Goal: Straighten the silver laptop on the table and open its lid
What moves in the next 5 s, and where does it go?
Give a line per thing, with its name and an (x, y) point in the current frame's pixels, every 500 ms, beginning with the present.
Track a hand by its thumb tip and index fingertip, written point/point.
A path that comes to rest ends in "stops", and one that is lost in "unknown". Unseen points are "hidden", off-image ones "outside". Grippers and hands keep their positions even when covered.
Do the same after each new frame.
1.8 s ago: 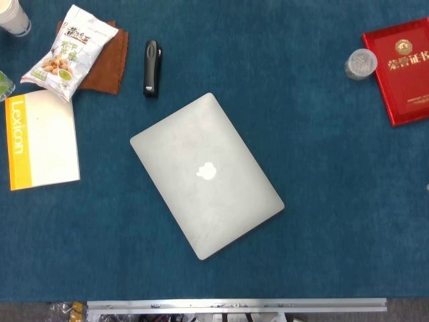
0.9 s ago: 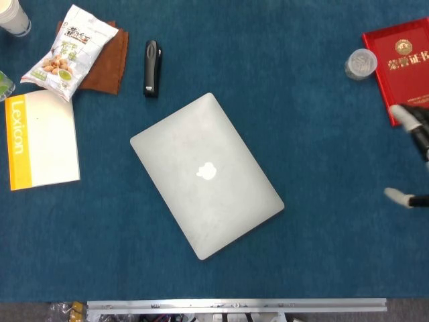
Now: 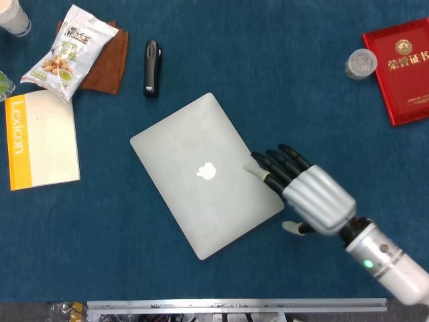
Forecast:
silver laptop: (207, 176) (207, 176) (207, 176) (207, 175) (207, 172) (210, 160) (211, 149) (210, 146) (210, 146) (210, 146) (201, 140)
right robot hand: (285, 225)/(246, 166) (273, 225)/(233, 172) (273, 223)/(234, 171) (273, 219)/(236, 168) (277, 210)/(244, 159) (286, 183)/(259, 130) (290, 157)/(266, 102) (292, 150)/(269, 95) (298, 153)/(276, 98) (293, 151)/(269, 96) (283, 137)/(261, 84)

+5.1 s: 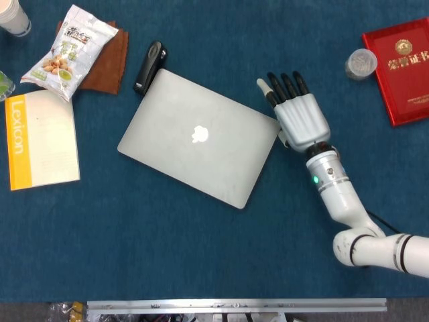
left robot hand: outside outside outside (28, 190)/(40, 143) (85, 178)/(89, 150) (106, 155)/(103, 137) (117, 142)/(111, 130) (117, 142)/(109, 131) (118, 147)/(112, 137) (120, 153)/(113, 144) (123, 161)/(115, 151)
right robot hand: (281, 134)/(259, 81) (276, 140)/(257, 84) (288, 129)/(273, 65) (334, 105)/(333, 32) (361, 103)/(367, 27) (374, 106)/(383, 29) (384, 106)/(395, 29) (390, 104)/(404, 26) (392, 102)/(409, 24) (396, 101)/(414, 22) (397, 100)/(416, 21)

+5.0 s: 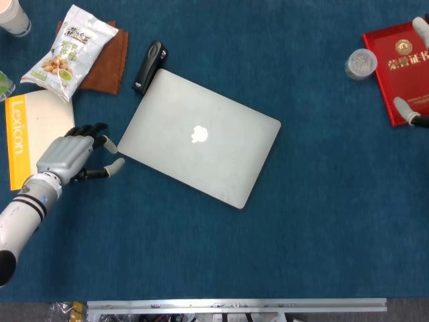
silver laptop: (199, 138) (199, 138) (199, 138) (199, 138) (199, 138) (200, 139) (205, 141) stops
left robot hand: (123, 161)/(115, 151) (124, 153)/(117, 144) (131, 155)/(123, 147) (135, 159)/(127, 149) (131, 150)/(123, 140) (130, 151)/(122, 141) (134, 161)/(126, 150) (142, 173)/(137, 157) (170, 171)/(175, 138) (195, 164)/(206, 120) (211, 146)/(221, 105)
right robot hand: (397, 100)/(416, 21) (399, 101)/(418, 21) (401, 100)/(422, 21) (405, 99)/(427, 21) (406, 100)/(428, 22) (406, 100)/(427, 22) (410, 98)/(428, 21) (409, 98)/(427, 21) (399, 99)/(418, 20) (381, 103)/(397, 23) (357, 109)/(365, 30)

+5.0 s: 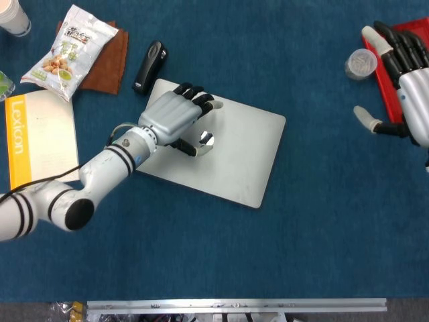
silver laptop: (206, 143) (206, 143) (206, 143) (206, 143) (206, 143) (203, 148) (199, 155) (198, 157) (198, 157) (197, 159) (196, 160)
left robot hand: (211, 146)/(221, 105) (210, 130)/(214, 95) (208, 124)/(208, 91) (207, 122)/(204, 93) (212, 123)/(208, 94) (210, 123)/(205, 95) (204, 124)/(198, 96) (200, 122)/(195, 93) (194, 123)/(188, 95) (186, 123)/(179, 97) (179, 125)/(172, 99)
right robot hand: (357, 109)/(365, 30) (350, 107)/(358, 29) (354, 106)/(363, 26) (357, 105)/(367, 25) (362, 104)/(373, 24) (364, 103)/(376, 23) (363, 104)/(376, 23) (364, 105)/(377, 23) (363, 105)/(377, 23) (360, 106)/(373, 25) (359, 106)/(372, 25)

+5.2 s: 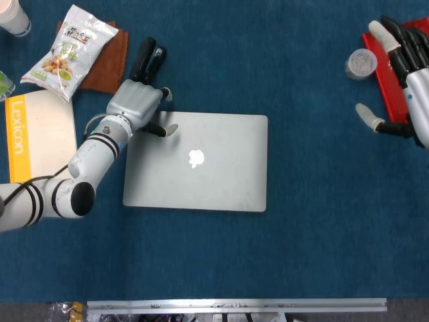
left robot hand: (176, 126)/(170, 99) (181, 120)/(174, 92) (159, 108)/(158, 71) (85, 108)/(93, 56) (30, 116)/(30, 60) outside outside outside outside outside outside
right robot hand: (359, 106)/(372, 25) (361, 107)/(375, 25) (353, 118)/(363, 38) (318, 145)/(313, 71) (279, 174)/(261, 107) (249, 203)/(222, 142) (226, 222)/(193, 168) (210, 222)/(176, 173) (197, 214)/(163, 167) (192, 211)/(160, 165) (190, 207)/(159, 165)

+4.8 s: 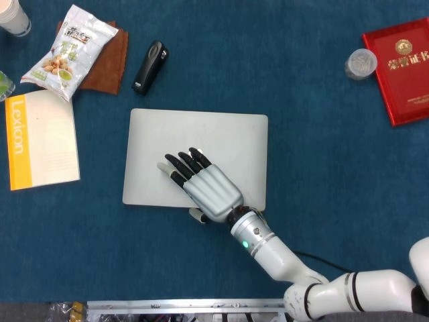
silver laptop: (196, 160) (195, 153) (193, 142) (192, 134) (192, 129) (193, 127) stops
black stapler: (150, 68) (150, 68) (152, 63) (154, 56) (155, 53) stops
left robot hand: outside outside outside outside (16, 201)/(26, 164) (48, 210)/(66, 167) (76, 215)/(100, 171) (96, 217)/(124, 175) (110, 215)/(139, 175) (113, 215)/(139, 176) (117, 215)/(139, 177)
right robot hand: (191, 211)/(159, 165) (189, 202)/(160, 165) (186, 185)/(156, 150) (184, 169)/(152, 134) (185, 157)/(154, 122) (187, 152)/(157, 114) (189, 149)/(159, 111) (190, 147)/(160, 109) (190, 148)/(160, 109) (188, 149)/(158, 111) (194, 149)/(163, 108)

